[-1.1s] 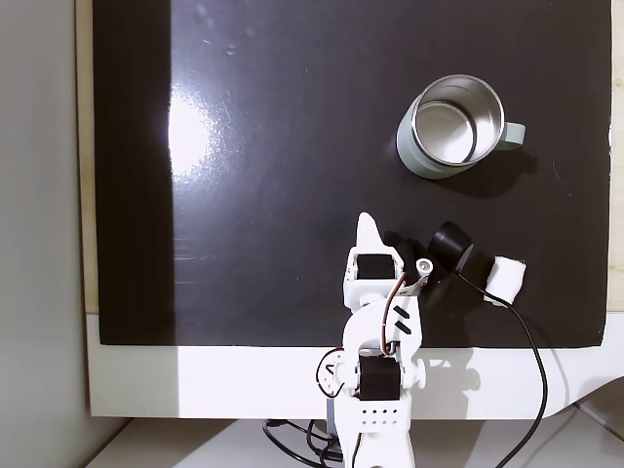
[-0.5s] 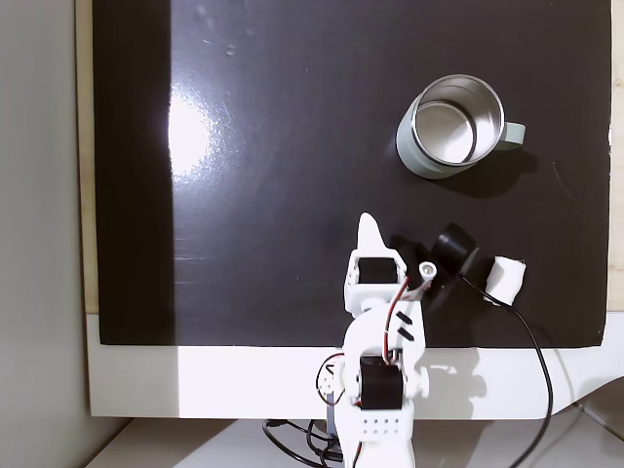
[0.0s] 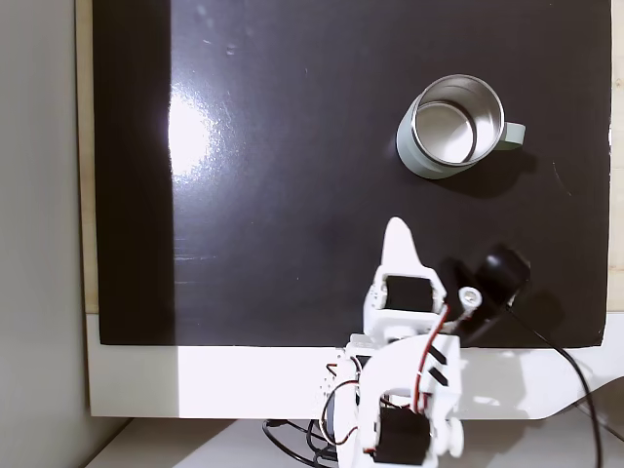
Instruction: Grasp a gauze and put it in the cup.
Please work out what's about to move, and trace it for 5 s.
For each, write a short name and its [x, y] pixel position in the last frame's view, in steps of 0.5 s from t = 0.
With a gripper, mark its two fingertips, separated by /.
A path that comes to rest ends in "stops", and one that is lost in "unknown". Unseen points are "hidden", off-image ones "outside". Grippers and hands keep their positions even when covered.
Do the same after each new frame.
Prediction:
white gauze pad: hidden [504, 282] [504, 282] [504, 282] [504, 282] [504, 282] [509, 278] [517, 273] [524, 267] hidden hidden
gripper: [402, 218]/[402, 218] [480, 250]/[480, 248] [534, 296]/[523, 270] [542, 318]/[511, 278] [525, 311]/[498, 275] [516, 308]/[493, 274] [509, 304]/[489, 274] [508, 303]/[504, 297] [523, 285]/[519, 277] [547, 240]/[544, 230] [514, 146]/[514, 135]

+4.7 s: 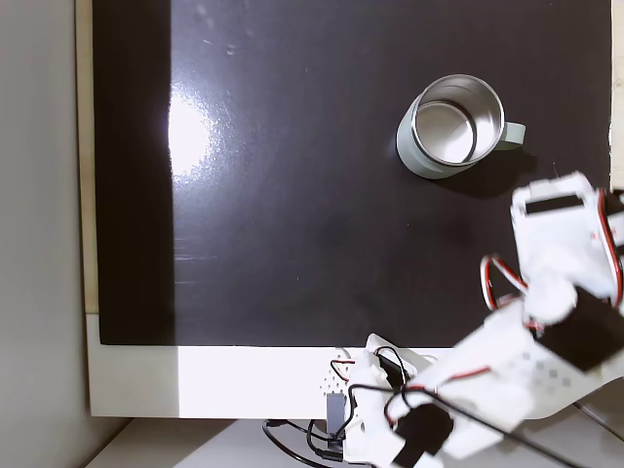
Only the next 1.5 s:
gripper: [541, 206]/[540, 195] [489, 127]/[490, 116] [438, 138]/[438, 128] [446, 144]/[447, 134]

